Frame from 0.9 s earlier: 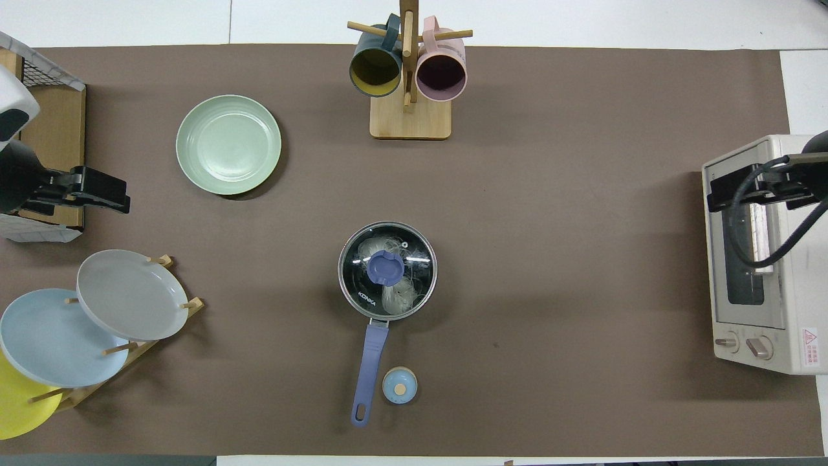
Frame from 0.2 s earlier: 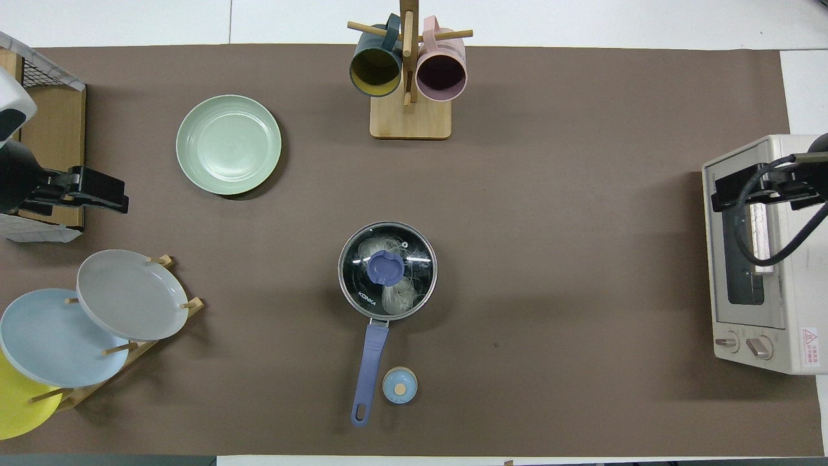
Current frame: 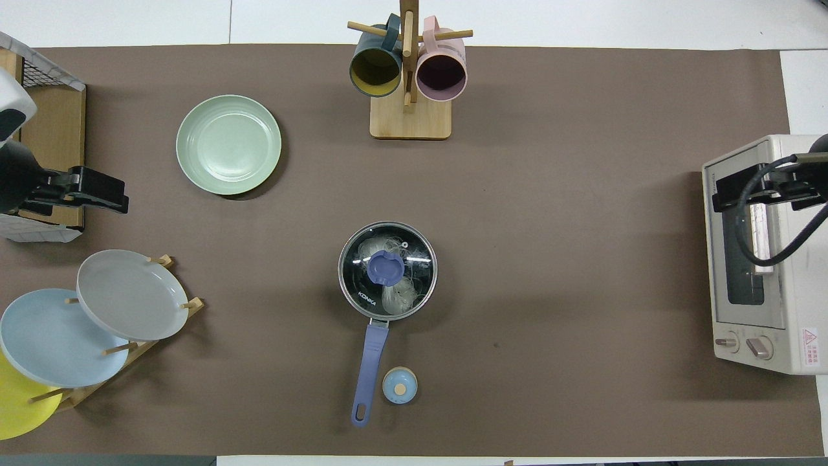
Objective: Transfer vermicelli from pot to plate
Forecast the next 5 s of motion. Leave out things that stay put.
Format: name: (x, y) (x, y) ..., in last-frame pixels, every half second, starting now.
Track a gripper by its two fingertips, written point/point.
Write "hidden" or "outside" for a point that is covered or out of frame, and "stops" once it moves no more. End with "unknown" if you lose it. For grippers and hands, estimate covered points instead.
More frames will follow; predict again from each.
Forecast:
glass lid with blue knob: (387, 269) (387, 269) (387, 269) hidden hidden hidden hidden hidden (409, 241) (517, 197) (580, 192)
robot's left gripper: (119, 203)/(47, 205) (119, 203)/(46, 205) (119, 203)/(47, 205) (119, 203)/(46, 205) (114, 206)/(63, 208) (90, 207)/(90, 207) (98, 202)/(61, 204) (110, 197)/(37, 201) (96, 201)/(70, 202) (92, 201)/(89, 201) (235, 214)/(181, 218)
robot's right gripper: (792, 201)/(718, 203) (737, 201)/(666, 209) (574, 230)/(505, 238) (414, 260)/(354, 262) (405, 253)/(352, 258) (412, 258)/(360, 262) (412, 266)/(367, 270) (407, 267)/(371, 271) (420, 242)/(383, 248) (541, 179)/(505, 189) (622, 189)/(592, 202)

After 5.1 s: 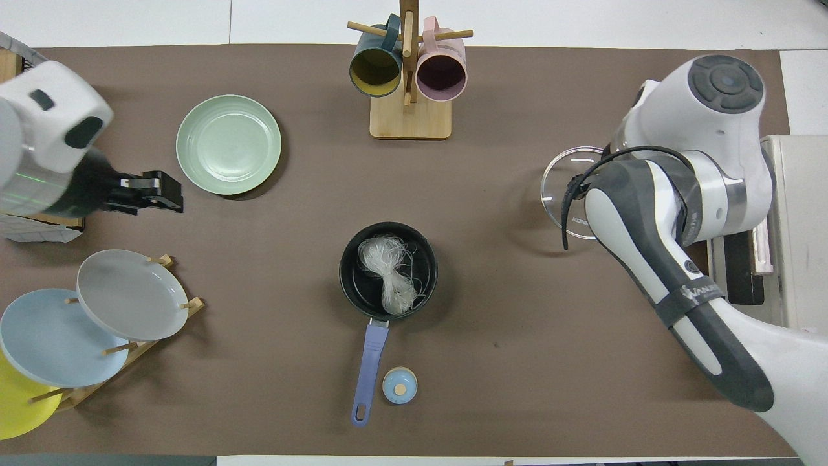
glass lid with blue knob: (586, 193) (599, 222) stops
white vermicelli bundle: (389, 273) (389, 273) (389, 273) (389, 273) (388, 273) (369, 261) (284, 206) (224, 154) (217, 139) (228, 148) (229, 149)
robot's left gripper: (263, 223)/(204, 227) (398, 273)/(342, 279) (418, 273)/(369, 281) (418, 277)/(372, 283) (408, 279)/(381, 282) (388, 272)/(381, 273) (311, 218)/(301, 221) (200, 146)/(191, 149) (220, 139)/(212, 140) (226, 148)/(219, 148) (225, 141)/(183, 144)
robot's right gripper: (622, 196)/(592, 208) (624, 212)/(595, 224) (635, 208)/(595, 224) (684, 199)/(629, 212) (727, 207)/(664, 221) (726, 213)/(662, 226) (737, 214)/(670, 223) (763, 216)/(693, 223) (789, 214)/(716, 218) (804, 214)/(731, 216) (798, 210)/(724, 214)

